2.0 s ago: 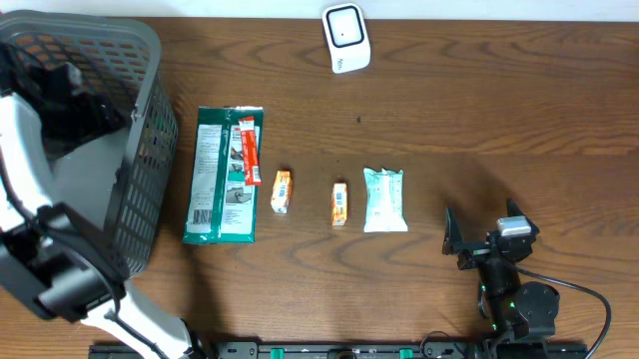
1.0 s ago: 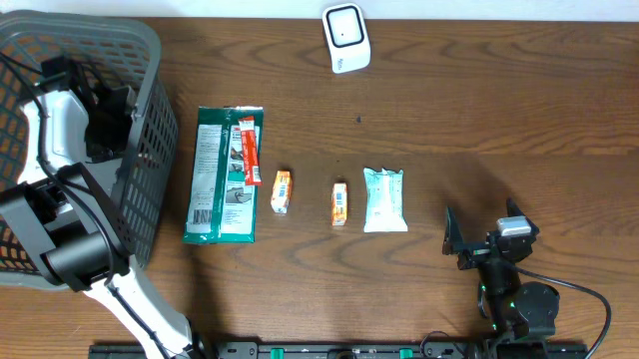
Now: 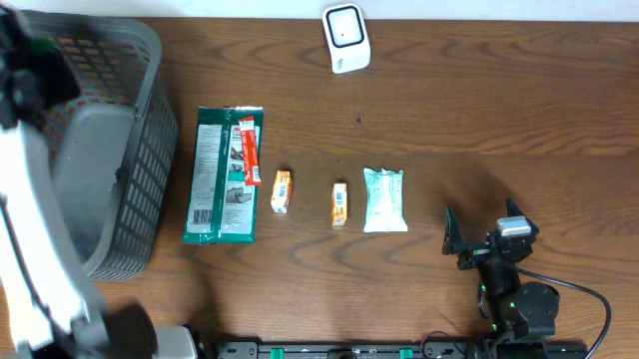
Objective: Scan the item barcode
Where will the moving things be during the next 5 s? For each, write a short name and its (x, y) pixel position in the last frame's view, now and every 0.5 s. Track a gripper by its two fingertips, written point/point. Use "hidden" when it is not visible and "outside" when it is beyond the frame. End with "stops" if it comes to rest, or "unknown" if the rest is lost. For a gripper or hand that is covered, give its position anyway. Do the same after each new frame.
small jar with green lid: (38, 58) (139, 58) (303, 104) (326, 129) (320, 138) (318, 143) stops
robot's left gripper: (17, 85)/(57, 72) (126, 75)/(167, 67) (280, 112)/(313, 116) (307, 128)/(336, 130) (301, 141)/(329, 143) (298, 141)/(336, 144) (290, 127)/(330, 128) (194, 76)/(247, 66) (77, 114)/(134, 89) (57, 128)/(115, 100) (57, 128)/(115, 100)

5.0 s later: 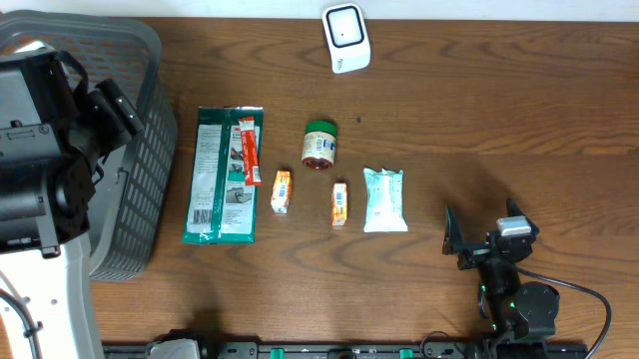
robot's right gripper: (449, 207)/(502, 200) (449, 207)/(502, 200) (449, 207)/(502, 200) (449, 207)/(502, 200) (449, 207)/(502, 200) (452, 209)/(506, 200) (470, 192)/(532, 177) (441, 172)/(491, 167) (426, 170)/(470, 172) (420, 169)/(463, 174) (420, 170)/(463, 176)

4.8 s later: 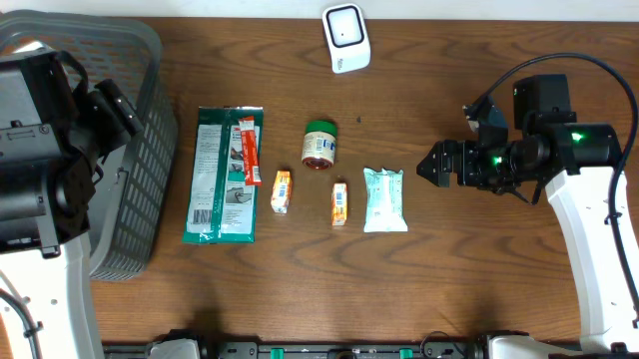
robot's right gripper: (419, 169)/(463, 175) (420, 171)/(463, 177) (420, 176)/(464, 182) (419, 181)/(463, 188) (414, 197)/(455, 204) (410, 198)/(447, 204) (388, 210)/(417, 211) (397, 153)/(435, 153) (391, 170)/(417, 170) (384, 179)/(412, 180) (384, 192)/(412, 193)

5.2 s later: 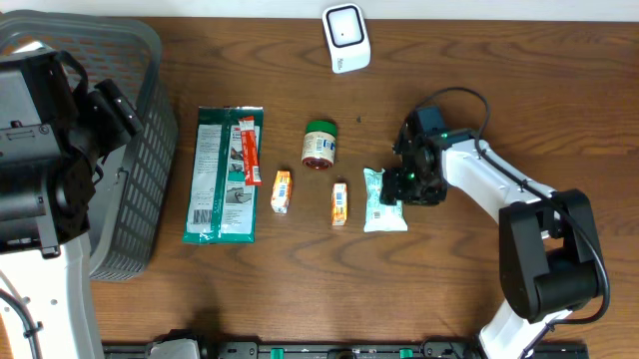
mint green wipes packet: (384, 200) (396, 185) (409, 169) (426, 119) (407, 34) hidden hidden (332, 11) (341, 21) (343, 4) (340, 9)
robot's right gripper: (382, 200)/(407, 201) (392, 201)/(392, 201) (411, 168)/(411, 168) (429, 118)/(429, 118) (407, 6)/(407, 6) outside outside (331, 13)/(331, 13) (341, 21)/(341, 21) outside (332, 9)/(332, 9)

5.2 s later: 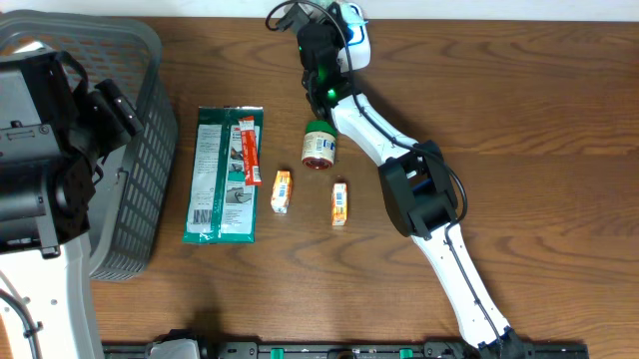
mint green wipes packet: (338, 11) hidden (502, 84) (518, 124) (544, 176) (572, 173) (562, 173) (555, 174) stops
robot's right gripper: (337, 5)/(337, 5) outside (467, 53)/(467, 53) (532, 130)/(532, 130) (514, 169)/(559, 176) (535, 155)/(586, 162) (500, 130)/(541, 147) (424, 143)/(446, 152) (339, 177)/(351, 176) (305, 190)/(305, 190) (283, 198)/(318, 185)

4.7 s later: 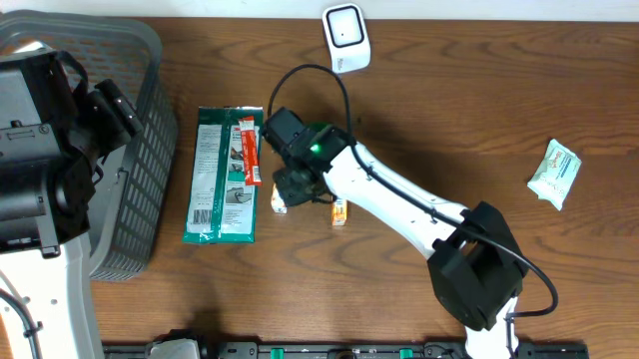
small jar with green lid: (318, 145) hidden (318, 145) (337, 147) (360, 149) (382, 152) (385, 152) (380, 159) (380, 158) (381, 158) (392, 171)
robot's right gripper: (290, 193)/(304, 188) (289, 166)/(328, 160) (297, 139)/(337, 142) (308, 140)/(331, 142) (356, 146)/(376, 146) (369, 164)/(404, 164) (372, 170)/(410, 166) (363, 151)/(406, 140) (355, 148)/(397, 137) (363, 145)/(388, 139) (379, 164)/(403, 157)

